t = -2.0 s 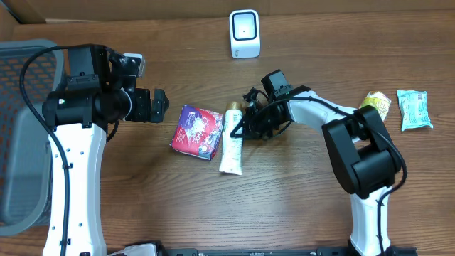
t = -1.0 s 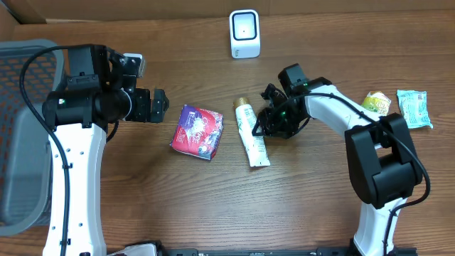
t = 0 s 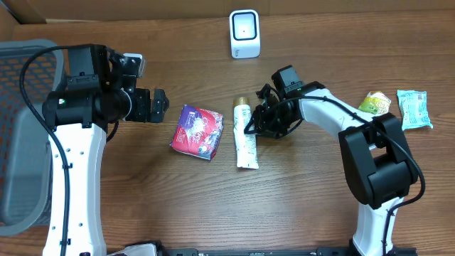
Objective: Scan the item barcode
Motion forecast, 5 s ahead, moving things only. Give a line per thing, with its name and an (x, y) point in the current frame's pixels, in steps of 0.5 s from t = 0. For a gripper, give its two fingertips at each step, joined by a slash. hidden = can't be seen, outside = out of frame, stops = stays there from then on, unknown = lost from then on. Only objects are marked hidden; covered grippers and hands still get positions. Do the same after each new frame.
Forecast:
white tube with gold cap: (245, 134) (245, 133) (249, 109) (251, 101) (253, 100) (269, 65) hidden (271, 12) (265, 16) (267, 16) (263, 24)
robot's right gripper: (245, 133)/(251, 134) (246, 134)/(246, 134) (251, 113)/(251, 113) (255, 100)/(255, 100) (255, 102)/(255, 102) (271, 74)/(271, 74) (274, 31)/(274, 31) (267, 13)/(267, 13) (264, 23)/(264, 23) (270, 21)/(270, 21) (271, 39)/(271, 39)

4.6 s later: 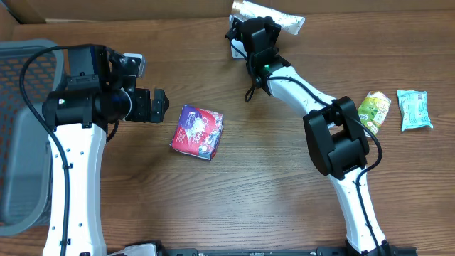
white tube with gold cap: (268, 16) (262, 26) (295, 70) (338, 99) (351, 105) stops
pink and purple packet: (197, 132) (197, 132) (197, 132) (197, 132) (197, 132) (197, 132) (197, 132) (197, 132) (197, 132) (203, 132) (226, 132)
robot's right gripper: (270, 22)/(270, 22) (271, 42)/(271, 42) (297, 75)/(297, 75) (342, 101)/(342, 101) (337, 92)/(358, 98) (279, 87)/(297, 93) (216, 133)/(235, 135) (205, 144)/(222, 144) (205, 143)/(219, 144) (216, 145)/(216, 145) (246, 134)/(246, 134)

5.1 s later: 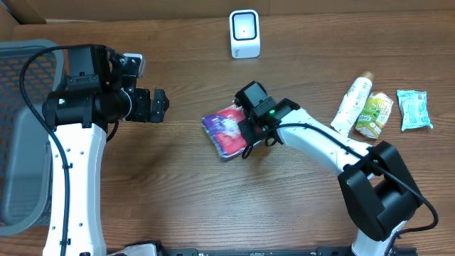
pink and purple packet: (231, 132) (243, 123) (243, 123) (243, 123) (243, 123) (244, 122) (244, 122) (239, 125) (223, 133) (236, 129) (281, 120)
robot's right gripper: (255, 127)/(255, 127) (253, 103)/(280, 96) (240, 117)/(267, 126) (234, 127)/(260, 134) (236, 136)/(262, 141) (240, 116)/(270, 105) (251, 118)/(268, 113) (253, 118)/(255, 118) (236, 123)/(239, 123) (246, 116)/(246, 116) (273, 111)/(273, 111)

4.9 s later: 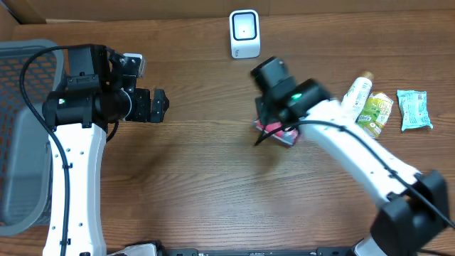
pink and purple packet: (280, 121) (285, 118) (286, 118) (286, 120) (292, 120) (302, 118) (301, 122) (294, 128) (290, 132) (290, 132) (288, 129)
robot's right gripper: (274, 108)/(274, 108) (278, 108)/(302, 110) (292, 121)/(305, 130) (294, 124)/(295, 124) (301, 112)/(301, 112) (311, 122)/(311, 122) (297, 122)/(303, 120) (247, 156)/(270, 143) (243, 119)/(277, 110) (293, 124)/(322, 140) (291, 135)/(318, 153)

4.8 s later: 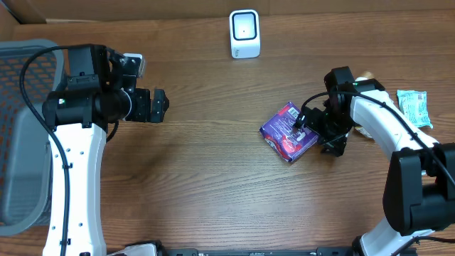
pink and purple packet: (290, 132) (285, 125) (273, 113) (271, 111) (270, 111) (269, 109) (272, 108) (269, 99) (263, 83) (273, 42) (272, 21)
robot's right gripper: (292, 133)/(320, 152) (286, 128)/(310, 146) (272, 99)/(295, 98) (298, 102)/(319, 116) (273, 112)/(292, 125) (275, 117)/(282, 124) (279, 118)/(281, 119) (280, 105)/(282, 105) (278, 89)/(279, 89) (290, 51)/(291, 50) (283, 17)/(283, 17)

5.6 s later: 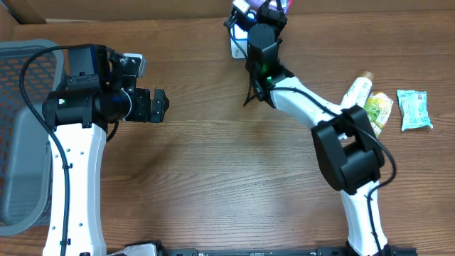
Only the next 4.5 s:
pink and purple packet: (267, 3) (262, 7) (255, 6) (258, 6) (259, 5) (249, 10) (247, 49) (329, 67) (386, 91) (394, 103)
robot's right gripper: (275, 2)/(275, 1) (269, 10)/(269, 9) (263, 9)/(263, 9) (267, 7)/(267, 7) (269, 6)/(269, 5) (251, 17)/(252, 16) (265, 49)/(266, 48) (342, 69)/(343, 69) (392, 102)/(399, 113) (402, 82)/(421, 114)

